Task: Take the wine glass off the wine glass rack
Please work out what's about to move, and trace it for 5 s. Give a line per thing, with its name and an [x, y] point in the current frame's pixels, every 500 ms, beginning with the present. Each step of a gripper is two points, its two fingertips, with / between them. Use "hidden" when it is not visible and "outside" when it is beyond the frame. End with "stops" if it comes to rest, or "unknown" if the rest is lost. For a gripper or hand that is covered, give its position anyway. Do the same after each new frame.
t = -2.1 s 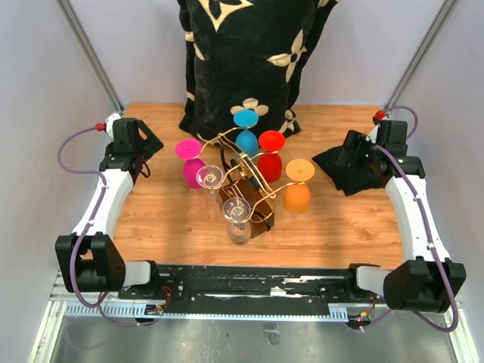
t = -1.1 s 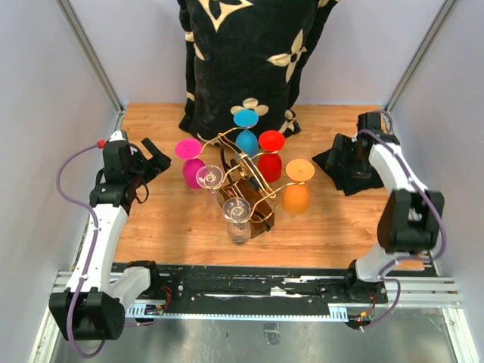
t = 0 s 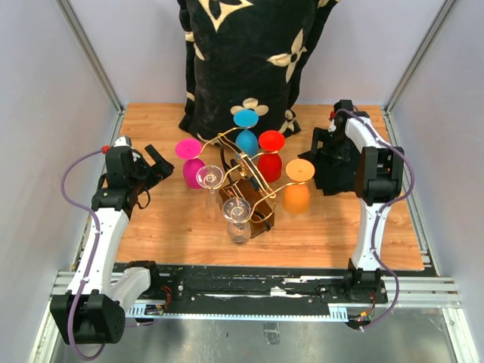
red wine glass: [270, 160] [270, 160] [270, 160] [270, 160] [270, 160] [270, 160] [270, 160] [270, 159] [274, 151] [279, 149] [273, 149]
black folded cloth: [337, 168] [374, 157] [368, 145] [359, 138] stops
black floral pillow: [249, 64] [249, 64] [249, 64] [248, 64] [243, 65] stops
robot's right gripper: [311, 161]/[333, 167] [348, 149]/[370, 157] [331, 126]/[352, 132] [313, 73]/[337, 73] [272, 85]/[292, 81] [285, 85]/[309, 81] [277, 137]/[293, 137] [274, 142]/[282, 142] [278, 135]/[278, 135] [283, 137]/[283, 137] [271, 142]/[271, 143]

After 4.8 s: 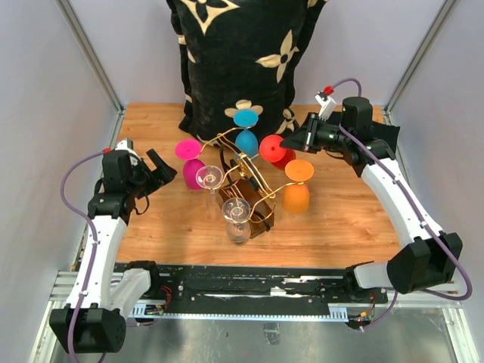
red wine glass: [280, 154] [274, 145] [338, 167] [385, 179] [404, 174] [400, 164] [393, 162] [395, 166] stops
robot's right gripper: [281, 144]/[281, 144] [274, 126]/[274, 126] [319, 136]/[319, 136] [368, 181]/[368, 181] [374, 172]/[375, 171] [376, 176]/[380, 174] [371, 181]/[383, 174] [351, 183]/[369, 177] [318, 139]/[340, 143] [306, 160]/[313, 163] [306, 163]/[309, 164]

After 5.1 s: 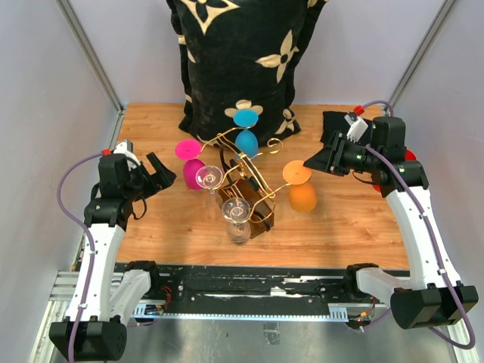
orange wine glass: [300, 189] [302, 181] [310, 178] [303, 184] [303, 168] [337, 145] [373, 137] [377, 148] [371, 150] [364, 152] [360, 157]
robot's right gripper: [305, 164]/[309, 165] [304, 166]/[304, 166] [312, 161]/[312, 161] [304, 173]/[304, 173] [307, 151]/[307, 151] [328, 133]/[328, 133] [343, 143]/[343, 143] [351, 155]/[351, 155] [345, 163]/[345, 162] [340, 170]/[342, 168] [336, 174]/[340, 169]

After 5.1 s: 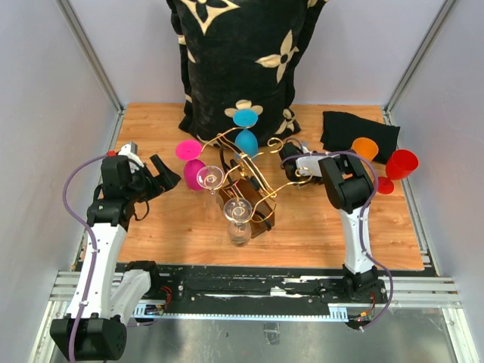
blue wine glass: [246, 135] [246, 135] [246, 135] [246, 135] [245, 135] [240, 136] [236, 136] [237, 136] [241, 136] [245, 135] [248, 133]
robot's left gripper: [158, 187]/[179, 176] [156, 187]/[177, 176] [154, 181]/[175, 169] stops
robot's right gripper: [335, 175]/[339, 170] [315, 164]/[327, 158] [305, 134]/[320, 135] [271, 107]/[280, 111] [250, 112]/[257, 115] [248, 116]/[253, 118] [244, 122]/[249, 123] [243, 122]/[247, 123] [242, 116]/[245, 117] [238, 117]/[239, 117] [247, 119]/[247, 119]

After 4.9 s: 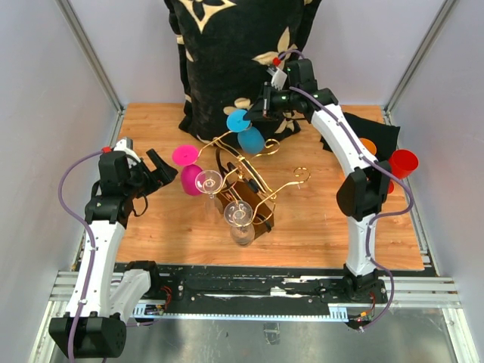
blue wine glass: [247, 133] [257, 133] [266, 136] [261, 138] [254, 132] [292, 116] [330, 115] [340, 116] [327, 115] [321, 122] [320, 129]
robot's right gripper: [245, 118]/[245, 118] [253, 121]/[253, 121] [268, 122]/[268, 122] [259, 127]/[259, 127] [255, 115]/[255, 115] [294, 104]/[294, 104] [320, 129]/[320, 129] [321, 127]/[321, 127] [313, 138]/[313, 138] [313, 148]/[313, 148] [309, 153]/[309, 153]

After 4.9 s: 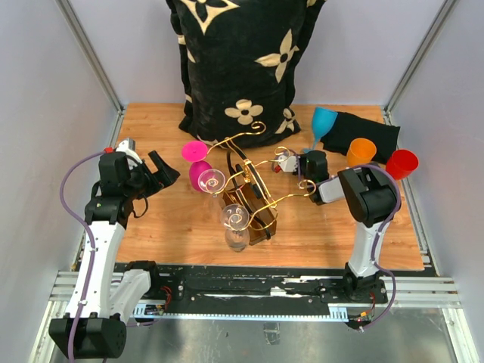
blue wine glass: [320, 129] [319, 130] [318, 138] [315, 142] stops
robot's left gripper: [157, 183]/[178, 172] [157, 183]/[178, 172] [157, 184]/[178, 174] [157, 187]/[178, 177] [157, 187]/[178, 177] [157, 190]/[178, 180] [157, 191]/[178, 181] [154, 185]/[174, 173] [164, 149]/[174, 142] [180, 147]/[189, 141] [189, 142]/[189, 142]
robot's right gripper: [310, 152]/[310, 152] [309, 155]/[310, 154] [308, 164]/[310, 155] [305, 176]/[309, 156] [302, 194]/[308, 172] [305, 206]/[322, 195] [330, 175]/[360, 171] [296, 139]/[297, 139] [260, 149]/[267, 147] [255, 154]/[263, 149] [256, 156]/[265, 151]

